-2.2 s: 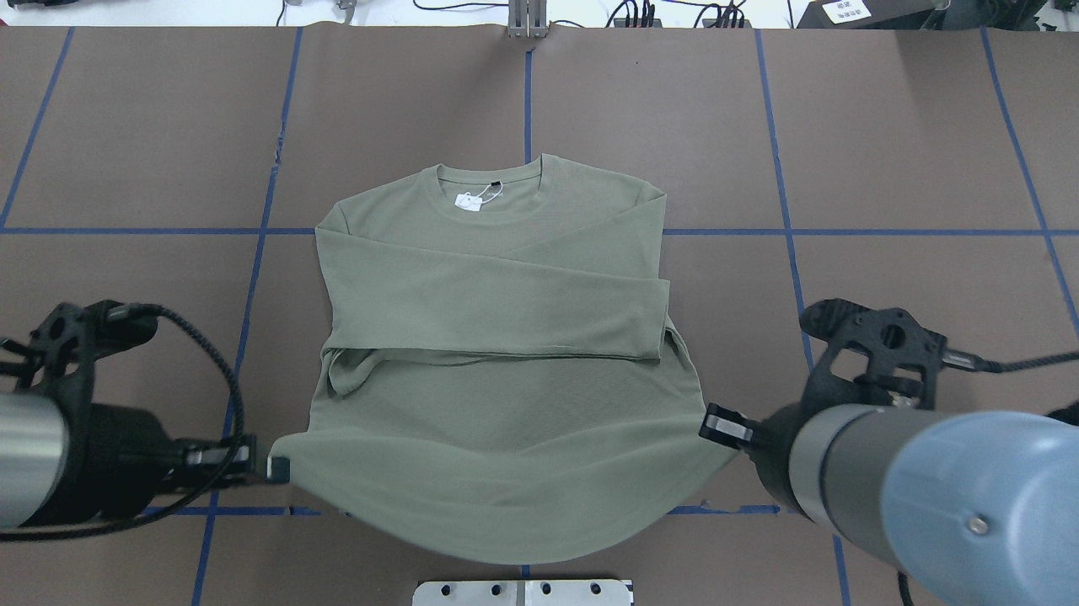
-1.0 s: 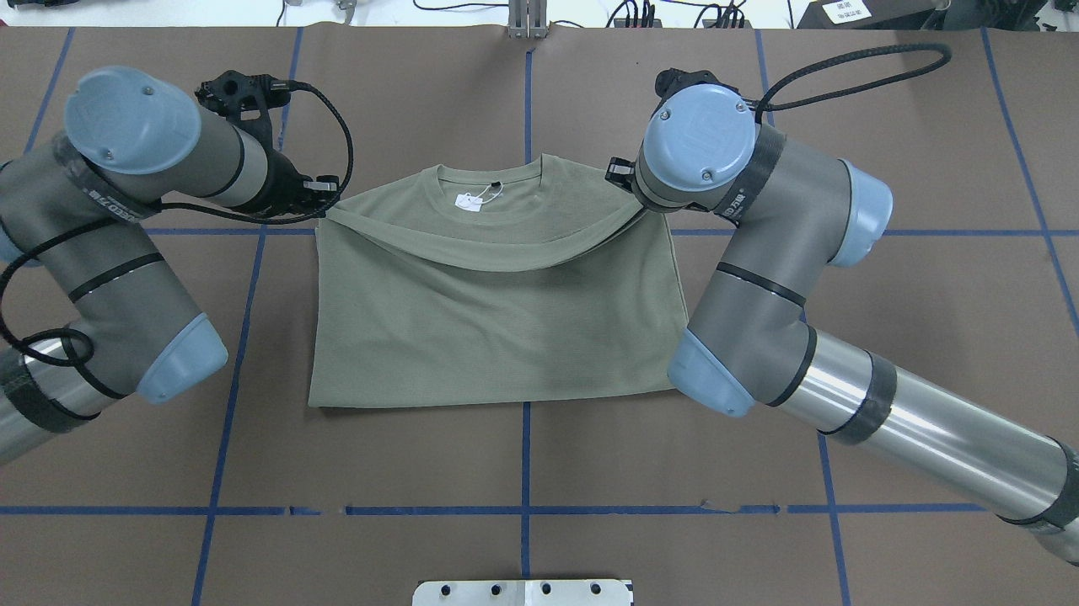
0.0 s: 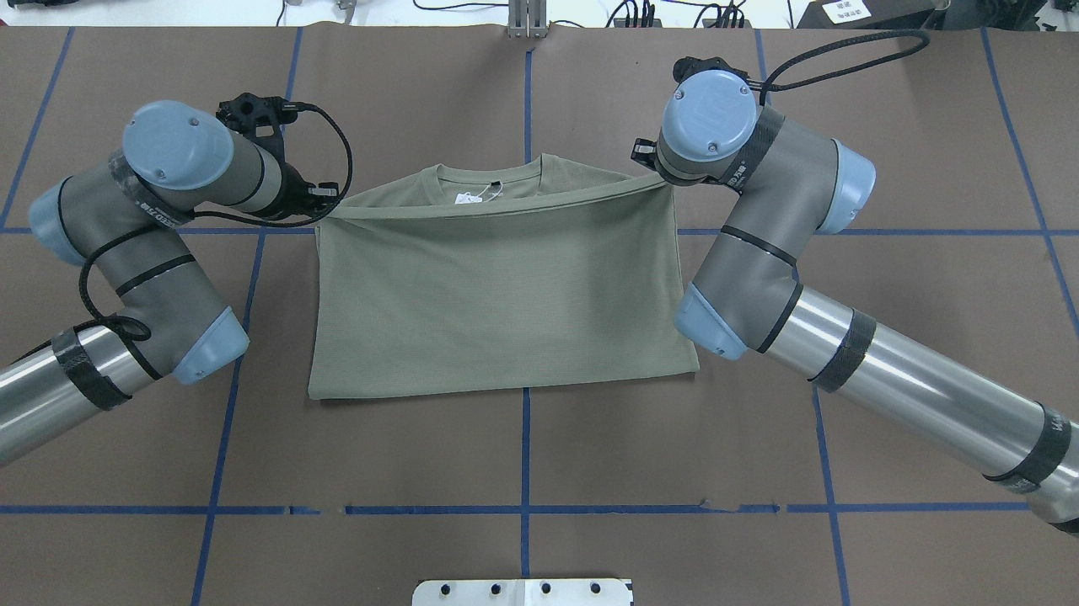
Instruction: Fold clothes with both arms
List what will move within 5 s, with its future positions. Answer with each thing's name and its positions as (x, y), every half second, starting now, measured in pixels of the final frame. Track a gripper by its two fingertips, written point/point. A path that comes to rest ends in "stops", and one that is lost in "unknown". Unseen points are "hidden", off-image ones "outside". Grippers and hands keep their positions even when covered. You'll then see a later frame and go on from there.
olive green shirt: (499, 283) (499, 283) (499, 283) (499, 283) (499, 283) (499, 283) (499, 283) (473, 267) (428, 239) (419, 231) (409, 222)
robot's left gripper: (318, 210)/(320, 210) (300, 207)/(338, 208) (258, 282)/(318, 285) (288, 367)/(335, 363) (309, 380)/(341, 377) (324, 386)/(349, 383) (331, 382)/(333, 382) (267, 294)/(269, 294) (251, 151)/(253, 152) (255, 98)/(259, 98) (236, 89)/(282, 100)
robot's right gripper: (673, 173)/(673, 174) (645, 177)/(680, 184) (632, 178)/(694, 187) (631, 178)/(693, 187) (630, 177)/(692, 187) (631, 178)/(692, 187) (630, 178)/(692, 187) (629, 180)/(691, 189) (627, 182)/(688, 192) (624, 181)/(685, 191) (571, 187)/(633, 200)

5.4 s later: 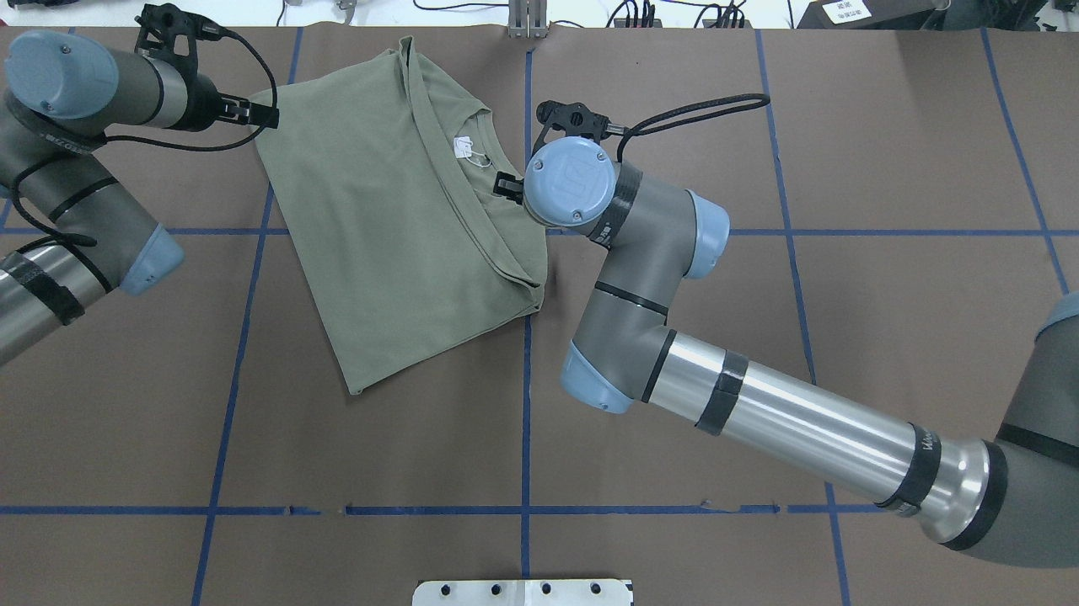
olive green shirt: (401, 215) (401, 215) (401, 215) (401, 215) (401, 215) (417, 231) (460, 276) (477, 295) (494, 313) stops
robot's left gripper: (221, 105)/(276, 118) (223, 111)/(278, 125) (222, 113)/(278, 126) (222, 116)/(277, 129) (226, 123)/(281, 134) (229, 125)/(284, 136) (233, 129)/(287, 140) stops
robot's right gripper: (517, 195)/(572, 210) (516, 221)/(556, 235) (516, 236)/(551, 248) (519, 240)/(550, 250) (530, 244)/(531, 244) (539, 258)/(541, 259) (582, 358)/(583, 358) (612, 403)/(613, 404) (583, 401)/(617, 403) (543, 417)/(607, 398) (553, 423)/(602, 400)

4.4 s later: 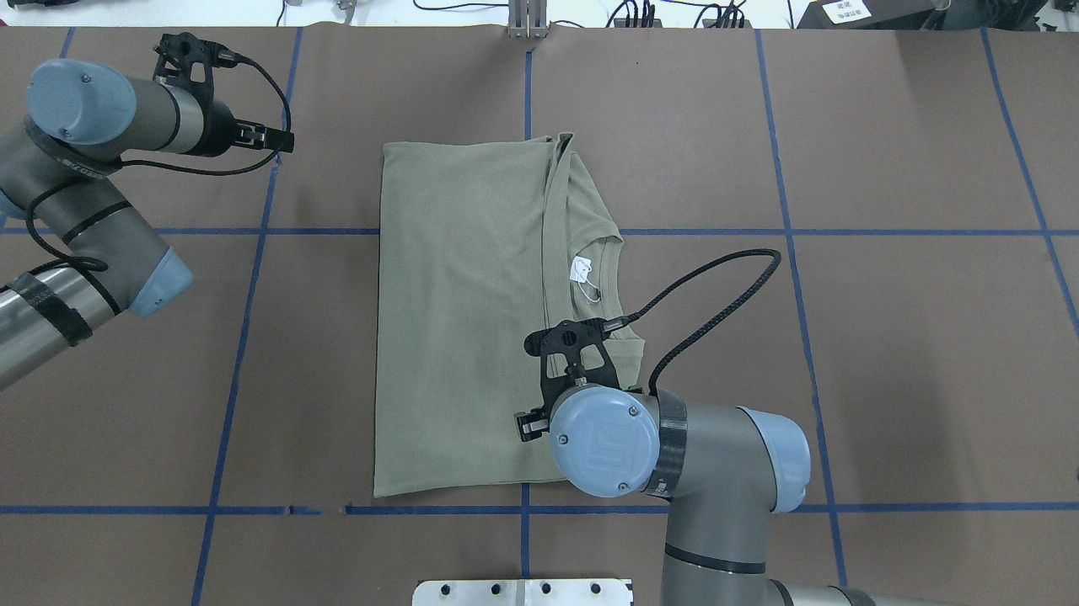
robot's left gripper: (237, 132)/(292, 143) (238, 133)/(292, 144) (242, 138)/(296, 148) (243, 139)/(297, 149) (243, 140)/(297, 150) (243, 140)/(297, 150) (246, 143)/(300, 153) (247, 144)/(301, 154) (247, 144)/(301, 154) (251, 143)/(305, 153) (270, 187)/(322, 188)
robot's right gripper: (544, 413)/(608, 398) (549, 425)/(606, 398) (563, 418)/(588, 405) (565, 419)/(581, 411) (561, 423)/(583, 412) (565, 422)/(573, 418) (572, 411)/(572, 411) (612, 400)/(612, 400) (629, 429)/(629, 429) (597, 431)/(632, 428) (561, 388)/(626, 387)

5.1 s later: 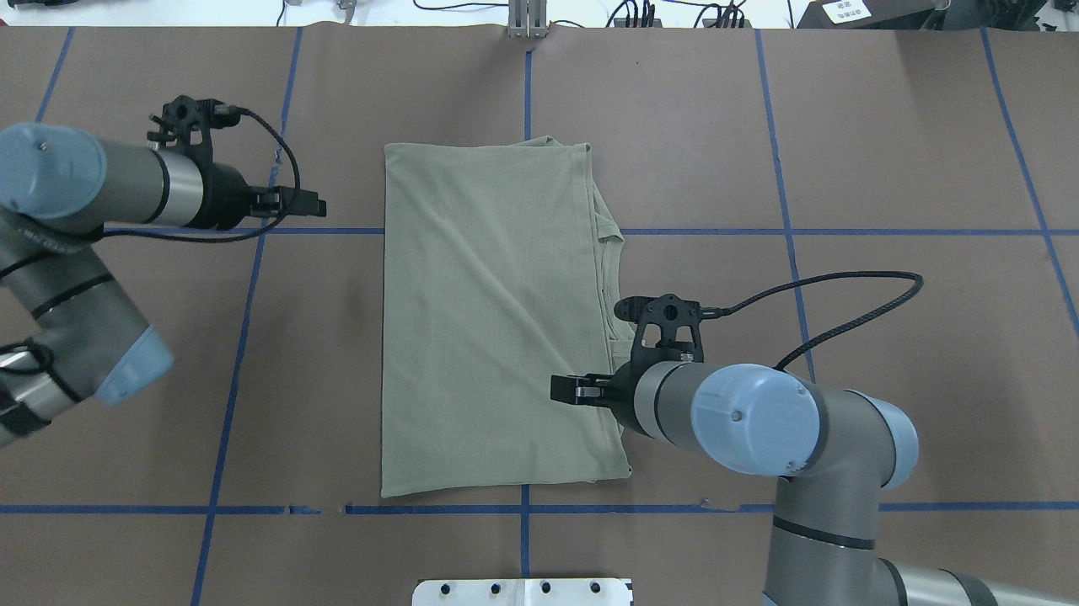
robot's left gripper: (273, 213)/(325, 212) (301, 365)/(354, 353) (342, 452)/(386, 429) (371, 478)/(413, 453) (379, 481)/(420, 456) (384, 487)/(424, 463) (400, 483)/(427, 466) (415, 471)/(418, 469) stops
robot's right gripper: (564, 385)/(629, 387) (597, 367)/(656, 383) (597, 362)/(656, 381) (596, 361)/(655, 380) (596, 361)/(654, 380) (595, 361)/(654, 380) (595, 361)/(653, 380) (570, 367)/(628, 396) (566, 403)/(624, 433) (570, 419)/(627, 448) (575, 421)/(627, 447)

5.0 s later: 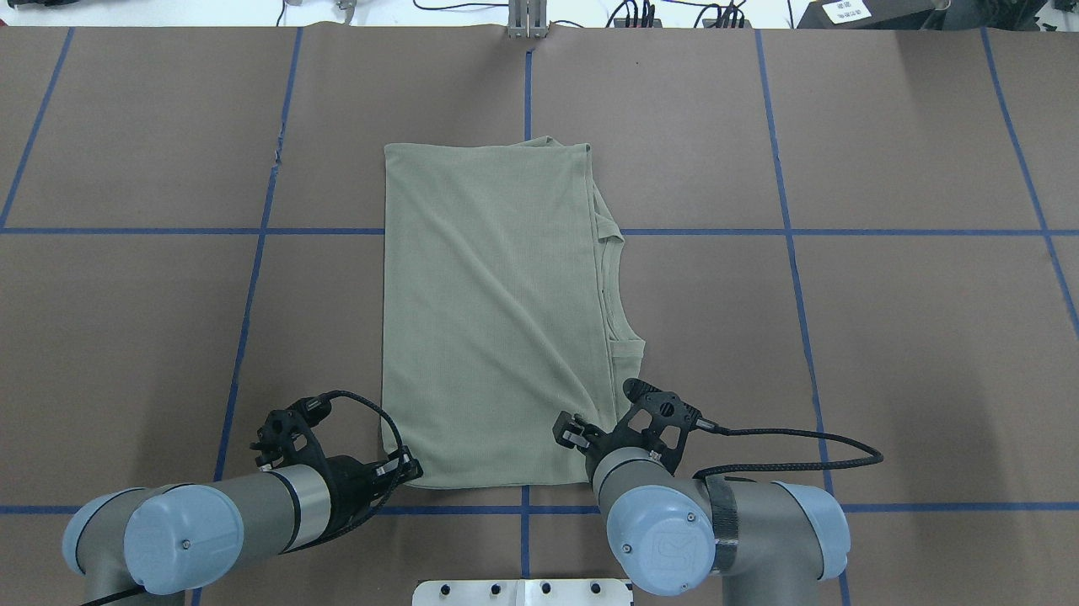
olive green shirt: (502, 318) (502, 318) (502, 318) (501, 324) (496, 378) (496, 362) (496, 348) (496, 344) (497, 333) stops
robot's left gripper: (416, 468)/(419, 466) (416, 468)/(419, 466) (416, 468)/(419, 466) (414, 469)/(417, 467) (379, 511)/(383, 508) (381, 433)/(385, 431) (386, 335)/(390, 334) (385, 307)/(389, 305) (385, 283)/(389, 282) (388, 255)/(392, 254) (382, 249)/(392, 247)
robot's right gripper: (575, 421)/(627, 447) (582, 424)/(622, 444) (596, 430)/(605, 434) (591, 427)/(596, 429) (606, 452)/(612, 454) (595, 386)/(601, 388) (579, 308)/(583, 310) (563, 281)/(567, 283) (563, 256)/(567, 258) (565, 247)/(569, 248) (552, 240)/(571, 247)

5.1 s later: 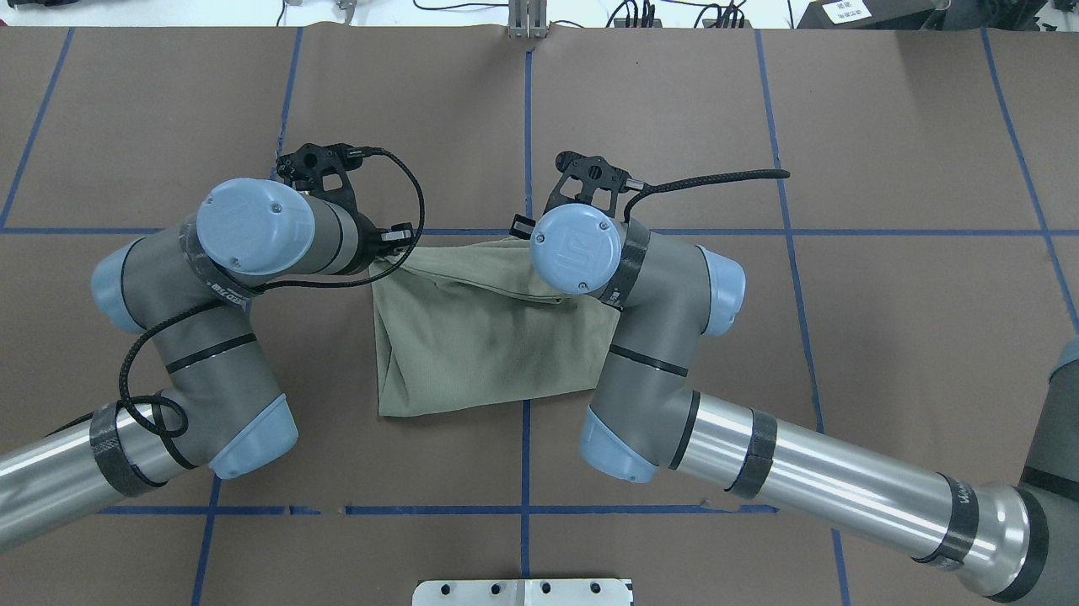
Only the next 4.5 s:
robot's left gripper: (378, 249)/(395, 246) (343, 242)/(406, 239) (343, 240)/(404, 237) (343, 240)/(404, 237) (343, 240)/(405, 237) (342, 241)/(404, 237) (346, 250)/(407, 247) (378, 312)/(438, 307) (396, 375)/(451, 370) (412, 381)/(433, 379)
robot's right gripper: (549, 235)/(576, 245) (524, 223)/(583, 242) (508, 291)/(569, 300) (515, 308)/(575, 308) (538, 265)/(597, 262) (559, 192)/(617, 188) (543, 176)/(604, 172) (537, 179)/(597, 176) stops

